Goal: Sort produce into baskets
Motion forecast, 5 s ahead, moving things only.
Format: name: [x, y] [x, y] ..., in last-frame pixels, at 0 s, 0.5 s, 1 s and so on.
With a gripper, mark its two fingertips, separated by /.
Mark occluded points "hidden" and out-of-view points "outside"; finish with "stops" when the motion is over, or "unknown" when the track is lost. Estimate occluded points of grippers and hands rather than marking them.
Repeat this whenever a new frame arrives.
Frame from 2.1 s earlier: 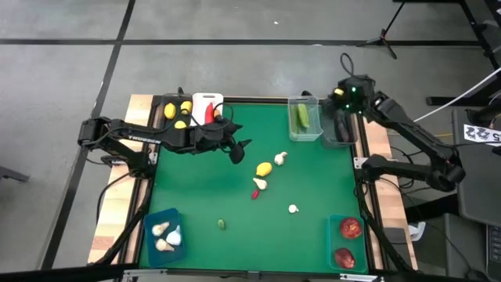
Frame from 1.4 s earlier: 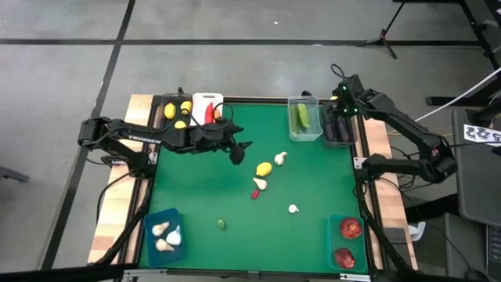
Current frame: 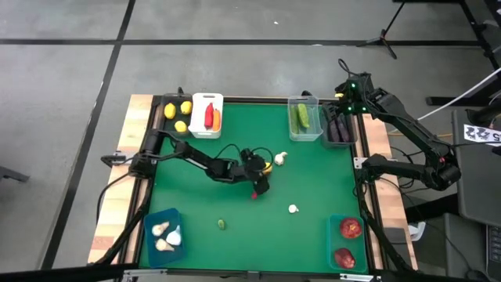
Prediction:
yellow lemon: [265, 168] [269, 165] hidden hidden hidden hidden [184, 122] stops
small red pepper: [255, 194] [249, 216] [247, 220] stops
robot's left gripper: [265, 162]/[271, 174] [268, 163]/[272, 170] [218, 119]/[227, 124] [179, 114]/[189, 114] [172, 114]/[187, 116] [216, 142]/[226, 153] [224, 193]/[229, 207] [231, 214]/[235, 229] [228, 217]/[233, 231] [228, 217]/[233, 230] [229, 218]/[231, 225]

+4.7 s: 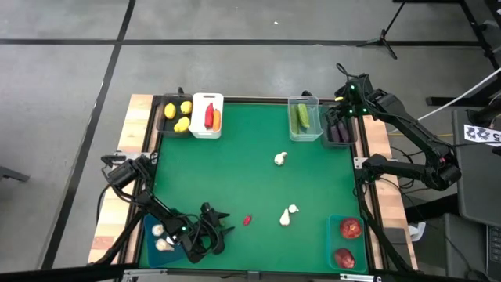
robot's left gripper: [228, 217]/[232, 229] [229, 221]/[231, 226] [235, 182]/[239, 186] [227, 121]/[231, 123] [218, 109]/[223, 111] [221, 108]/[225, 110] [221, 112]/[228, 115] [243, 116]/[251, 124] [266, 139]/[272, 150] [284, 150]/[290, 160] [280, 155]/[287, 164]

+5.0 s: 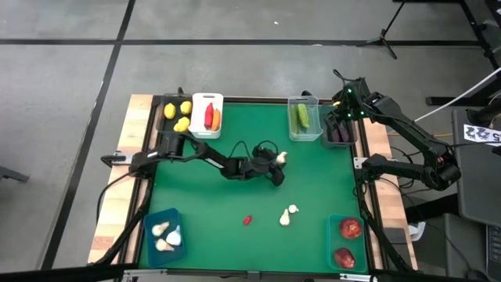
garlic bulb with bent stem: [281, 159] [280, 158] [272, 169] [228, 194] hidden [164, 224] [168, 223] [169, 222] stops
robot's left gripper: [280, 155]/[287, 164] [280, 157]/[285, 164] [281, 161]/[285, 168] [225, 192]/[227, 200] [177, 227]/[181, 234] [156, 234]/[162, 241] [152, 229]/[161, 240] [211, 197]/[218, 211] [243, 198]/[251, 211] [249, 211]/[256, 224] [246, 212]/[252, 224]

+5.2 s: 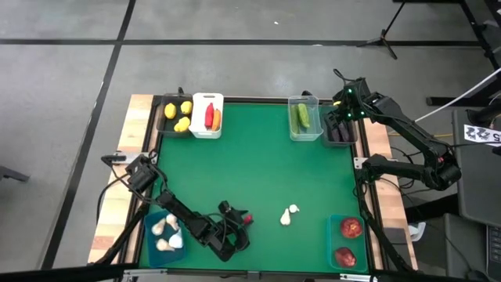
small red pepper: [247, 219] hidden hidden hidden hidden hidden hidden [218, 122] stops
robot's left gripper: [246, 213]/[251, 222] [245, 212]/[248, 217] [219, 157]/[224, 160] [196, 111]/[201, 112] [207, 113]/[211, 115] [211, 112]/[220, 117] [255, 150]/[259, 161] [280, 194]/[279, 208] [293, 214]/[291, 227] [288, 216]/[286, 228] [289, 217]/[287, 226]

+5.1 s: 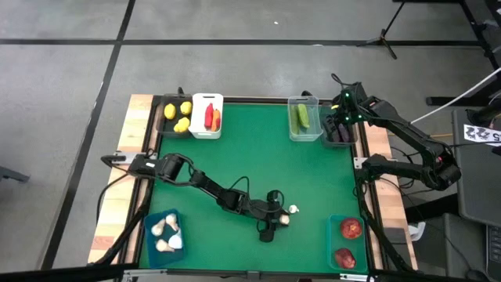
pear-shaped garlic bulb: [283, 219] hidden hidden hidden hidden hidden hidden [172, 253] stops
robot's left gripper: [289, 216]/[288, 226] [263, 206]/[262, 216] [203, 217]/[204, 228] [171, 230]/[175, 240] [160, 236]/[165, 245] [161, 237]/[166, 247] [162, 235]/[167, 244] [165, 226]/[173, 239] [226, 187]/[234, 200] [292, 186]/[294, 200] [301, 203]/[301, 217]

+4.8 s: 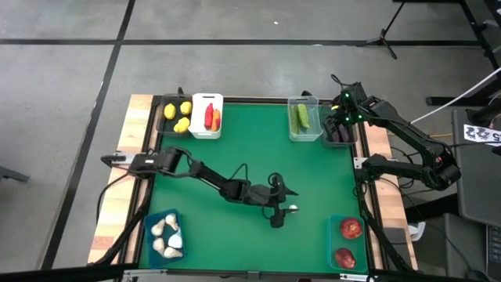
small white garlic bulb: [293, 208] [293, 208] [293, 208] [293, 208] hidden hidden hidden hidden hidden [166, 248] [166, 248]
robot's left gripper: [298, 196]/[299, 210] [301, 206]/[301, 219] [298, 207]/[298, 218] [298, 208]/[298, 215] [272, 204]/[271, 211] [201, 224]/[201, 232] [162, 233]/[166, 241] [159, 229]/[166, 243] [147, 220]/[155, 234] [196, 191]/[197, 208] [171, 180]/[162, 198]
robot's right gripper: [323, 123]/[332, 117] [324, 124]/[332, 118] [324, 124]/[332, 118] [324, 124]/[332, 118] [324, 124]/[332, 119] [324, 124]/[332, 119] [324, 124]/[332, 118] [323, 121]/[331, 116] [325, 126]/[327, 117] [348, 137]/[349, 124] [340, 147]/[338, 135]

